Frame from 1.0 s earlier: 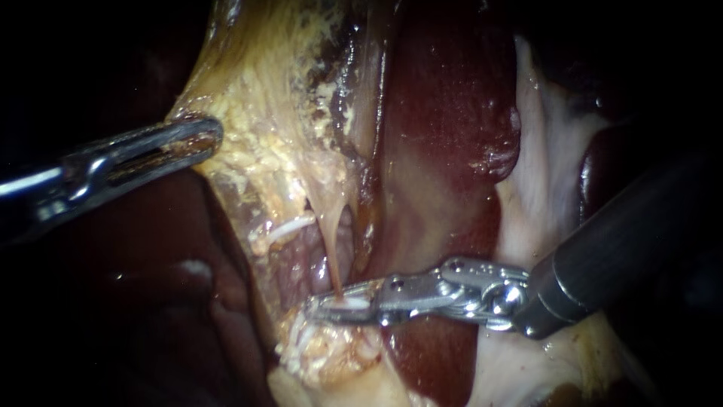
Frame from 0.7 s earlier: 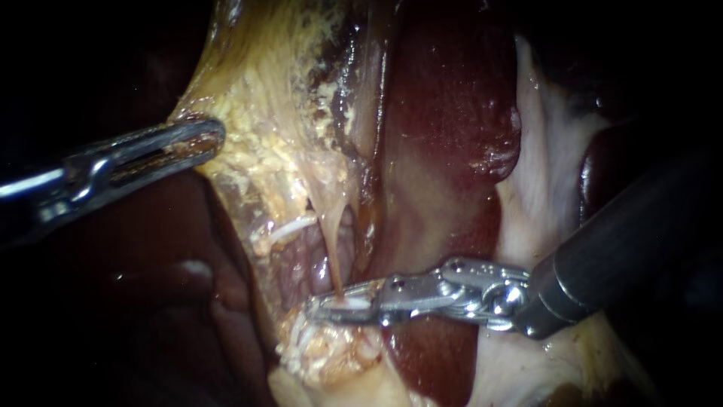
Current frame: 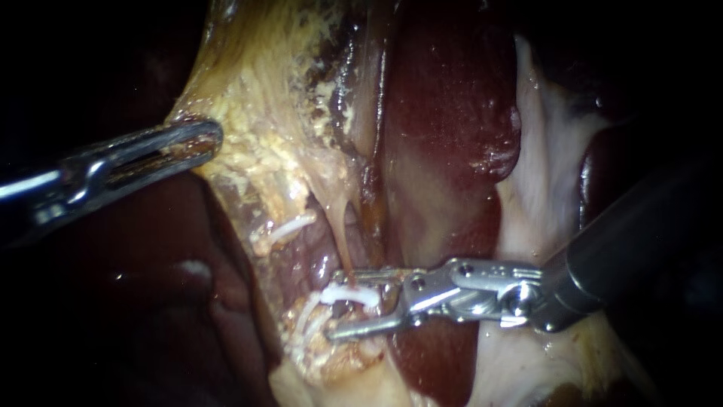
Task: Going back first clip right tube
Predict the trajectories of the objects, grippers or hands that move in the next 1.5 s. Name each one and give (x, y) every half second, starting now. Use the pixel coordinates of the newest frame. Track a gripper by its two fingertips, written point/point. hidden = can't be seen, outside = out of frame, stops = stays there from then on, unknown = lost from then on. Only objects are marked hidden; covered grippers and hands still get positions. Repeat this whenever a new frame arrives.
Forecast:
yellowish gallbladder tissue: (287, 131) (286, 132) (286, 132) (316, 135)
left gripper: (217, 128)/(216, 148) (216, 129)/(215, 148) (217, 130)/(216, 150) (283, 141)/(281, 158)
right gripper: (334, 277)/(329, 335) (381, 251)/(382, 322) (434, 182)/(435, 263) (432, 184)/(435, 266)

